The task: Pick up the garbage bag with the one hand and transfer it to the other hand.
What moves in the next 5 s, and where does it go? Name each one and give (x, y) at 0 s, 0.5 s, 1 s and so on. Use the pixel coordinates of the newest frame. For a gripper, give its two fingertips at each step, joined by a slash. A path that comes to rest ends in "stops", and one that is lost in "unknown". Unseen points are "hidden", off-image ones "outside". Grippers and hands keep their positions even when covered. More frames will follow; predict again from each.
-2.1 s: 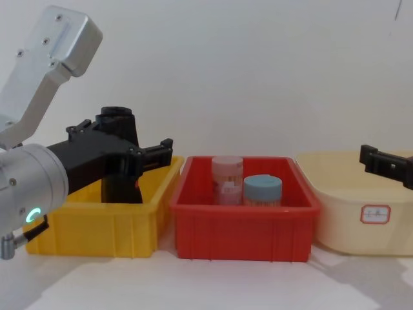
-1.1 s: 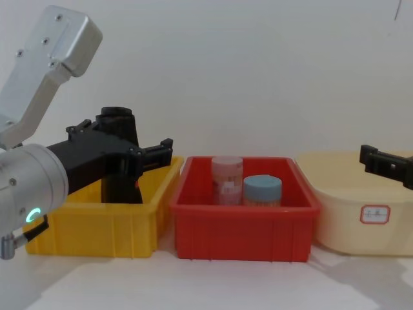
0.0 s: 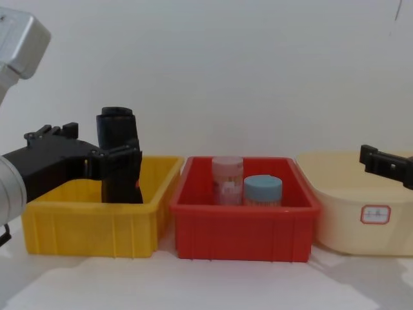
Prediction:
black garbage bag roll: (120, 179) (120, 179) (120, 179) (120, 179) (135, 152) (153, 118) (172, 85) (226, 79) (277, 95) (303, 101) (310, 101)
robot's left gripper: (82, 127)/(138, 144) (85, 132)/(138, 143) (92, 131)/(142, 139) (101, 129)/(147, 135) (112, 126)/(139, 129) (121, 100)/(147, 103) (159, 37)/(185, 41) (224, 23)/(249, 26) (285, 47)/(309, 50) (311, 51)/(334, 55) (320, 51)/(344, 54)
robot's right gripper: (361, 147)/outside (361, 147)/outside (361, 147)/outside (361, 147)/outside (361, 147)/outside (361, 147)/outside (361, 147)/outside (361, 147)/outside (361, 147)/outside (361, 147)/outside (341, 132)/(399, 124)

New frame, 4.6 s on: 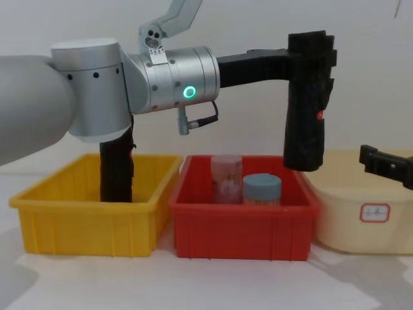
black garbage bag roll: (307, 101) (310, 101) (314, 101) (314, 101) (315, 101) (315, 101) (316, 101) (318, 101) (323, 99) (329, 97) (367, 87)
robot's left gripper: (314, 51)/(338, 54) (321, 51)/(345, 54) (323, 51)/(346, 54) (324, 51)/(347, 54) (324, 51)/(347, 54) (324, 51)/(347, 54) (324, 51)/(347, 54) (324, 51)/(347, 54) (324, 51)/(347, 54) (316, 50)/(356, 56) (314, 50)/(357, 56)
robot's right gripper: (361, 147)/outside (333, 129)/(390, 120) (308, 120)/(364, 111) (294, 122)/(349, 112) (287, 122)/(340, 113) (288, 122)/(339, 114) (287, 122)/(337, 117) (288, 121)/(330, 117) (298, 118)/(322, 116) (304, 115)/(328, 113) (338, 105)/(363, 105)

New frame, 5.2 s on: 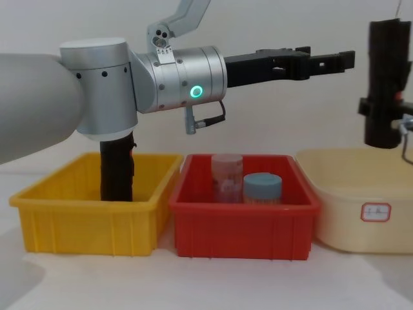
robot's left gripper: (314, 50)/(357, 56) (314, 50)/(357, 56) (312, 49)/(354, 55) (273, 45)/(318, 52) (213, 38)/(261, 48) (130, 23)/(186, 37) (76, 7)/(138, 24) (58, 0)/(123, 19) outside/(119, 16) stops
robot's right gripper: (361, 100)/(386, 100) outside outside outside (344, 49)/(400, 33) (299, 76)/(351, 58) (264, 93)/(313, 74) (238, 131)/(283, 107) (226, 158)/(270, 133) (221, 168)/(264, 145) (221, 171)/(264, 151)

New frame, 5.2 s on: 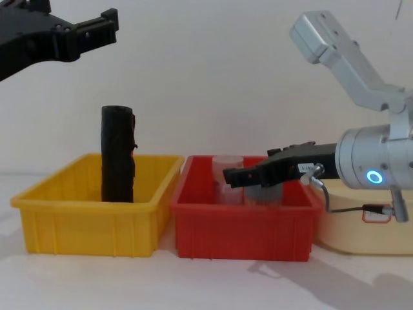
toothpick jar with blue lid: (262, 209) (262, 209) (262, 209) (262, 209) (262, 209) (265, 180) (268, 151) (308, 116) (339, 112) (342, 156) (345, 200)
robot's right gripper: (224, 173)/(265, 153) (235, 178)/(275, 156) (237, 184)/(277, 162) (233, 190)/(272, 168) (238, 191)/(275, 171) (243, 188)/(270, 175) (246, 140)/(276, 132) (291, 68)/(323, 63) (331, 87)/(362, 79) (339, 136)/(369, 125) (339, 153)/(382, 137)

